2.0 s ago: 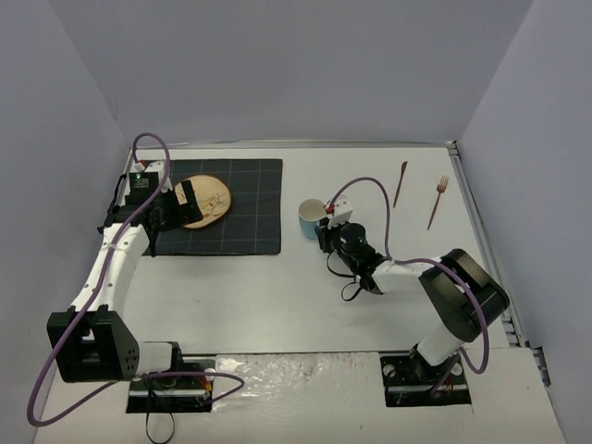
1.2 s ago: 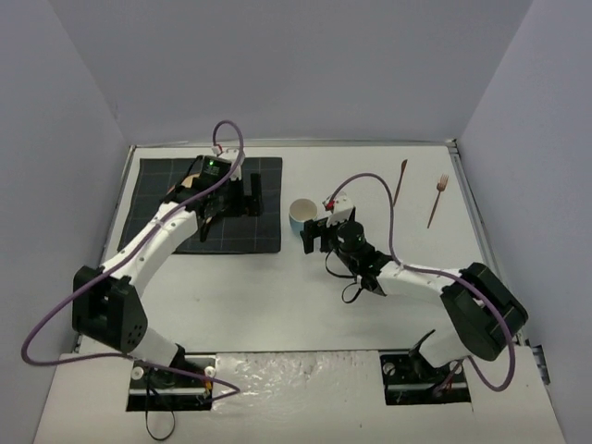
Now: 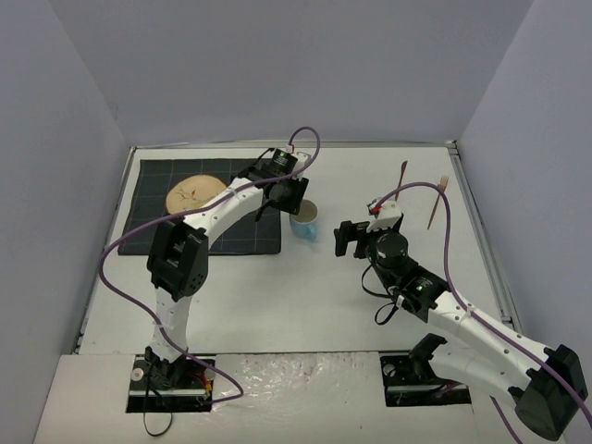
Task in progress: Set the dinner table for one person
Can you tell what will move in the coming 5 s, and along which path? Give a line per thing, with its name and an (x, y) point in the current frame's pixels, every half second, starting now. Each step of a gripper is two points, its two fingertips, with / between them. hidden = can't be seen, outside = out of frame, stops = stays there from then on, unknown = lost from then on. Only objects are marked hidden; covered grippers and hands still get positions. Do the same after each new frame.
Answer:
light blue mug: (303, 219) (303, 221) (282, 171) (266, 169) (264, 165) stops
robot's left gripper: (287, 209)/(298, 213) (292, 213)/(295, 213) (268, 167)/(270, 167) (248, 166)/(250, 166) (251, 164)/(253, 164) (250, 162)/(252, 162) (250, 164)/(252, 164) (246, 161)/(262, 157) (229, 140)/(260, 134) (194, 176)/(230, 173) (172, 217)/(210, 216)
robot's right gripper: (335, 230)/(370, 223) (336, 232)/(371, 225) (336, 232)/(371, 226) (336, 233)/(371, 227) (338, 235)/(373, 229) (338, 237)/(373, 231) (338, 239)/(373, 233) (338, 239)/(373, 233) (360, 212)/(395, 218) (389, 180)/(417, 192) (390, 185)/(409, 192)

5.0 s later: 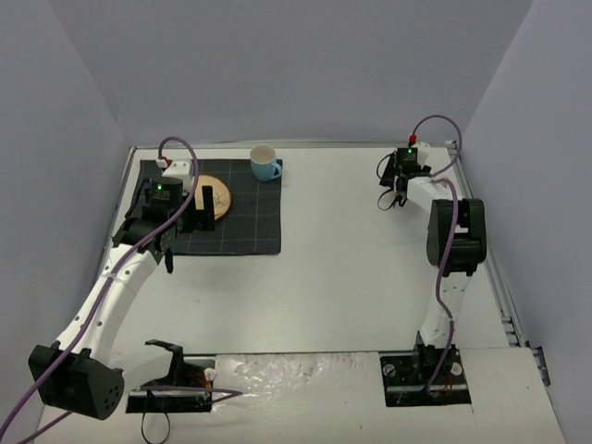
copper knife: (401, 183) (401, 183) (401, 183) (368, 200) (328, 213) (267, 215) (249, 213) hidden hidden (256, 219) (256, 219)
robot's left gripper: (173, 217)/(210, 216) (170, 216)/(207, 215) (166, 216)/(204, 215) (165, 216)/(203, 215) (156, 216)/(194, 212) (149, 216)/(188, 210) stops
robot's right gripper: (390, 183)/(410, 190) (393, 187)/(406, 191) (399, 189)/(401, 190) (383, 209)/(385, 210) (327, 225)/(330, 225) (265, 230)/(268, 229) (249, 219)/(251, 220) (256, 224)/(258, 224) (249, 223)/(262, 224) (284, 197)/(310, 199) (406, 206)/(426, 216)

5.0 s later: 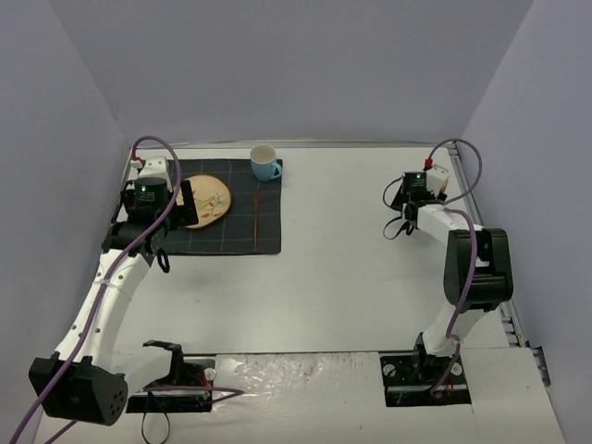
copper fork: (438, 201) (438, 201) (437, 201) (423, 205) (339, 238) (315, 248) (315, 248) (315, 248) (315, 248) (290, 235) (229, 204)
robot's left gripper: (150, 216)/(188, 210) (150, 217)/(188, 210) (152, 219)/(190, 213) (152, 218)/(190, 213) (152, 217)/(190, 211) (156, 218)/(193, 211) (235, 209)/(270, 210) (292, 221)/(320, 225) (305, 239)/(322, 242) (315, 241)/(317, 242) (263, 192)/(266, 192)
robot's right gripper: (403, 206)/(423, 216) (427, 207)/(444, 215) (434, 195)/(446, 200) (429, 199)/(431, 200) (338, 225)/(341, 225) (309, 238)/(319, 239) (338, 206)/(371, 214) (388, 220)/(424, 233) (390, 226)/(426, 239) (390, 226)/(426, 240) (383, 230)/(419, 239)

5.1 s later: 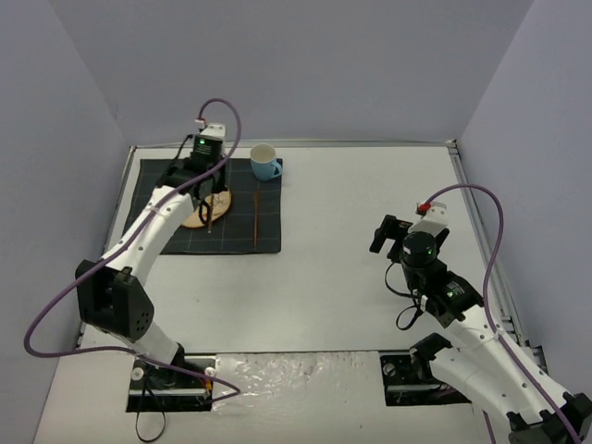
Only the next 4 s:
copper fork: (213, 196) (153, 211) (149, 220) stops
robot's left gripper: (213, 183)/(215, 183) (149, 196)/(151, 196) (153, 208)/(155, 208) (149, 212)/(151, 212) (148, 211)/(151, 211) (139, 209)/(154, 209) (84, 165)/(126, 155) (107, 230)/(151, 219) (112, 256)/(154, 244)
robot's right gripper: (376, 231)/(412, 239) (354, 230)/(388, 232) (348, 232)/(382, 233) (345, 233)/(378, 233) (344, 233)/(378, 233) (345, 232)/(378, 232) (360, 213)/(397, 213) (387, 210)/(427, 212) (395, 210)/(438, 212)

